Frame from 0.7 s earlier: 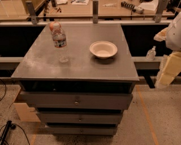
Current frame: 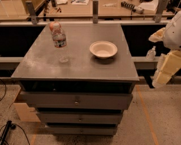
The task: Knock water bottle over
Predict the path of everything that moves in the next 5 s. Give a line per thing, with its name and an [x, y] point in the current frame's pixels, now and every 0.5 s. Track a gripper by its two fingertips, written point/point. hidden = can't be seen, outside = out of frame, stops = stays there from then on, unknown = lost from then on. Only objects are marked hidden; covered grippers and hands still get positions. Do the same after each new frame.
clear plastic water bottle: [61, 43] [61, 43] [61, 43] [61, 43] [61, 43] [61, 43] [61, 43] [61, 43] [59, 41] [56, 39] [56, 36]
robot gripper: [155, 86]/[150, 39] [131, 83]/[131, 37] [107, 81]/[112, 35] [90, 79]/[100, 34] [83, 73]/[97, 35] [74, 67]/[92, 35] [66, 61]/[83, 34] [58, 56]/[75, 33] [54, 51]/[66, 34] [52, 47]/[60, 34] [54, 44]/[59, 33]

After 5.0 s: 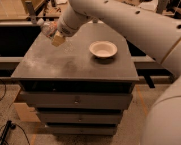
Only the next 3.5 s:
clear plastic water bottle: [56, 36] [60, 43] [63, 47] [65, 50] [67, 54] [67, 55] [67, 57] [67, 58]
robot gripper: [54, 44]/[59, 33] [59, 50]/[62, 38] [63, 54]/[64, 42] [65, 58]/[66, 45] [66, 61]/[67, 48] [68, 63]/[70, 48] [70, 64]/[74, 47] [71, 65]/[76, 47]

